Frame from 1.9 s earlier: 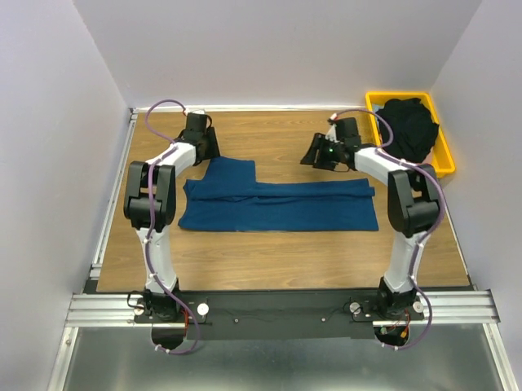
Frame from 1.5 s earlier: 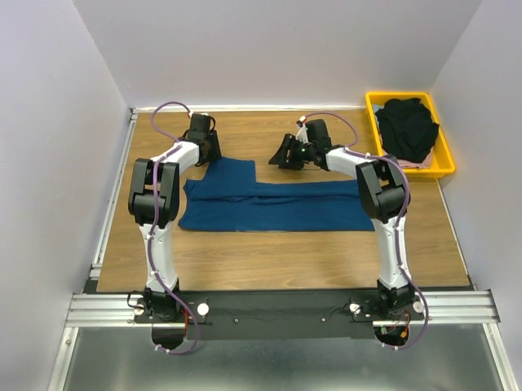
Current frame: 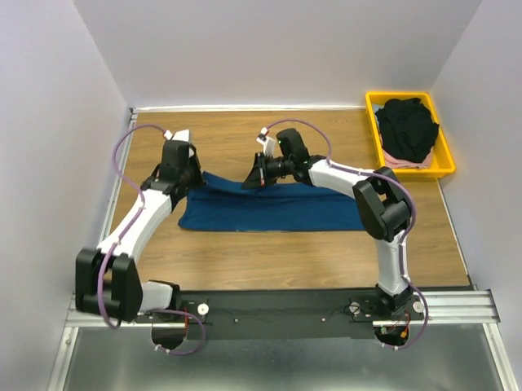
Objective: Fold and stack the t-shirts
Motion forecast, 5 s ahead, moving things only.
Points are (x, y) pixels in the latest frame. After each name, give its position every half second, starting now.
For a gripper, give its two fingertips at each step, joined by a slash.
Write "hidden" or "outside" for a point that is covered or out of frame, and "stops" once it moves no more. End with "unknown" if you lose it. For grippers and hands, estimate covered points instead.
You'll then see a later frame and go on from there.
blue printed t-shirt: (276, 206) (277, 207) (277, 208) (277, 209) (277, 209) (277, 209) (278, 208) (279, 207) (278, 209) (281, 206) (289, 198)
robot's left gripper: (202, 178)/(202, 178) (203, 223)/(203, 223) (200, 217)/(200, 217) (199, 203)/(199, 203) (200, 203)/(200, 203) (182, 204)/(200, 198) (191, 213)/(196, 211) (195, 180)/(197, 179) (183, 152)/(199, 146) (166, 181)/(187, 174) (168, 186)/(191, 179)
robot's right gripper: (242, 189)/(242, 189) (247, 232)/(247, 232) (244, 222)/(244, 222) (242, 209)/(242, 209) (242, 197)/(242, 197) (254, 193)/(263, 189) (329, 193)/(338, 196) (334, 214)/(343, 219) (275, 184)/(284, 184) (217, 186)/(224, 184) (256, 139)/(265, 141)

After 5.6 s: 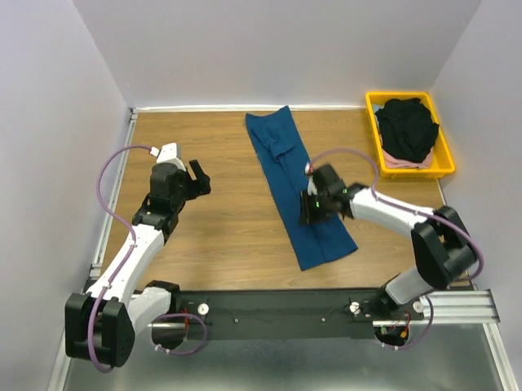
blue printed t-shirt: (299, 188) (285, 188) (276, 189) (275, 189) (275, 189) (275, 189) (275, 189) (276, 191) (277, 193) (276, 178) (274, 169)
robot's left gripper: (187, 182)/(208, 178) (211, 195)/(231, 191) (208, 212)/(228, 207) (230, 243)/(250, 241) (233, 248)/(252, 246) (234, 249)/(251, 247) (238, 250)/(249, 249) (240, 255)/(245, 255) (251, 276)/(251, 276) (251, 207)/(251, 207) (248, 169)/(248, 169)
robot's right gripper: (300, 223)/(307, 222) (285, 251)/(289, 250) (250, 235)/(261, 230) (301, 256)/(312, 256) (294, 256)/(303, 256) (294, 262)/(295, 262) (295, 263)/(295, 263) (296, 262)/(296, 262) (309, 273)/(309, 273) (306, 208)/(306, 208) (301, 170)/(301, 170)

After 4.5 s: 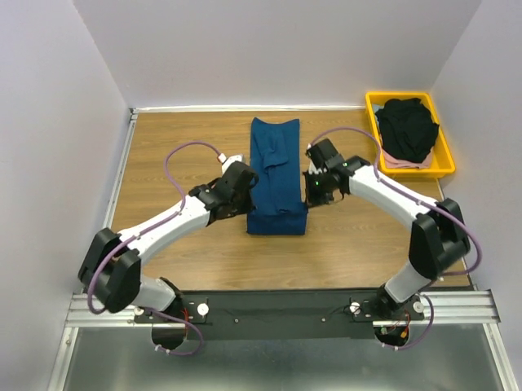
blue printed t-shirt: (276, 178) (274, 169) (273, 166) (273, 166) (273, 166) (273, 166) (272, 168) stops
robot's left gripper: (251, 206)/(251, 206) (248, 169)/(248, 169) (248, 164)/(249, 164) (242, 165)/(251, 165) (259, 200)/(262, 200) (259, 201)/(262, 201) (255, 202)/(259, 203) (253, 208)/(254, 208) (244, 201)/(246, 201) (250, 162)/(253, 161) (239, 154)/(251, 152)
robot's right gripper: (306, 208)/(306, 208) (301, 170)/(301, 170) (300, 169)/(300, 169) (292, 167)/(296, 166) (280, 174)/(281, 174) (277, 162)/(278, 162) (285, 148)/(290, 149) (277, 206)/(281, 209) (287, 196)/(290, 199) (277, 156)/(281, 160) (289, 155)/(296, 161)

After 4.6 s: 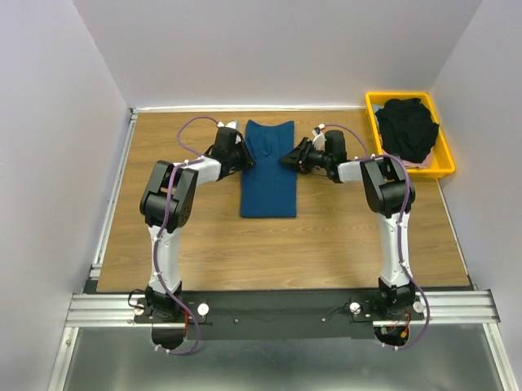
blue printed t-shirt: (268, 170) (269, 169) (270, 169) (270, 169) (270, 169) (270, 169) (269, 171) (269, 180) (276, 212) (276, 188) (275, 174)
robot's left gripper: (251, 163)/(253, 162) (236, 151)/(249, 149) (225, 193)/(243, 194) (225, 195)/(243, 195) (226, 201)/(243, 202) (231, 205)/(247, 206) (237, 208)/(246, 209) (241, 224)/(241, 224) (249, 241)/(249, 241) (248, 174)/(248, 174) (251, 152)/(251, 152)
robot's right gripper: (279, 161)/(283, 165) (291, 154)/(301, 160) (286, 213)/(300, 214) (283, 211)/(296, 212) (291, 212)/(291, 212) (291, 212)/(291, 212) (291, 212)/(291, 212) (292, 227)/(292, 227) (306, 242)/(306, 242) (304, 171)/(304, 171) (302, 154)/(302, 154)

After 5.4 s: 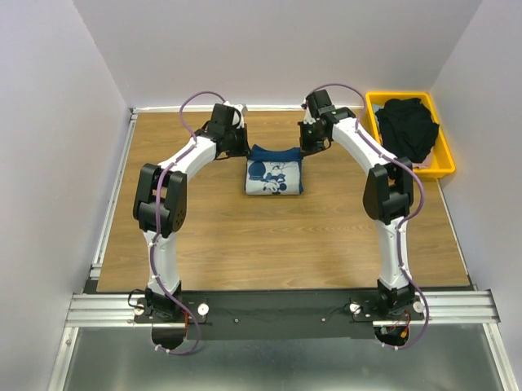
blue printed t-shirt: (274, 172) (276, 159) (276, 167) (270, 208) (267, 200) (268, 194) (269, 190) (267, 183) (264, 181) (260, 179) (259, 178)
robot's left gripper: (250, 153)/(250, 153) (254, 139)/(254, 139) (256, 150)/(256, 150) (248, 200)/(248, 200) (242, 175)/(242, 175) (248, 180)/(248, 180) (245, 178)/(245, 178) (239, 162)/(239, 162) (236, 165)/(236, 165) (225, 161)/(233, 159) (243, 170)/(243, 170)
robot's right gripper: (301, 157)/(301, 157) (304, 142)/(304, 142) (303, 155)/(303, 155) (300, 205)/(300, 205) (296, 179)/(296, 179) (297, 187)/(297, 187) (294, 172)/(294, 172) (290, 157)/(290, 157) (283, 158)/(292, 159) (282, 148)/(289, 147) (270, 161)/(274, 161)

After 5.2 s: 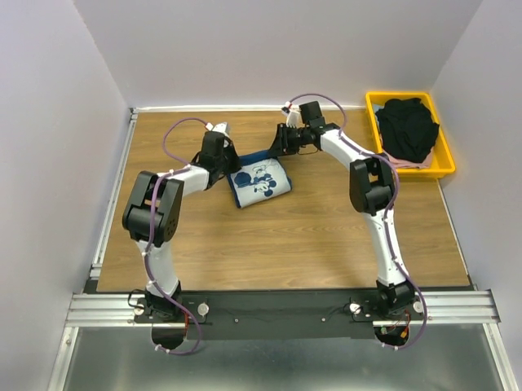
blue printed t-shirt: (259, 178) (258, 178) (258, 176) (258, 174) (258, 174) (258, 174) (258, 174) (258, 174) (259, 174) (249, 166) (236, 156)
robot's left gripper: (241, 163)/(241, 163) (227, 156)/(232, 154) (245, 164)/(252, 163) (245, 198)/(245, 198) (233, 195)/(235, 194) (217, 185)/(227, 182) (218, 183)/(231, 178) (230, 189)/(238, 186) (233, 189)/(238, 187) (230, 169)/(230, 169) (185, 141)/(185, 141)
robot's right gripper: (266, 156)/(270, 156) (261, 148)/(267, 150) (270, 171)/(274, 174) (267, 182)/(270, 186) (267, 173)/(270, 178) (238, 184)/(242, 190) (241, 176)/(245, 182) (272, 174)/(277, 180) (276, 177)/(283, 182) (301, 164)/(316, 165) (319, 162)/(337, 161)

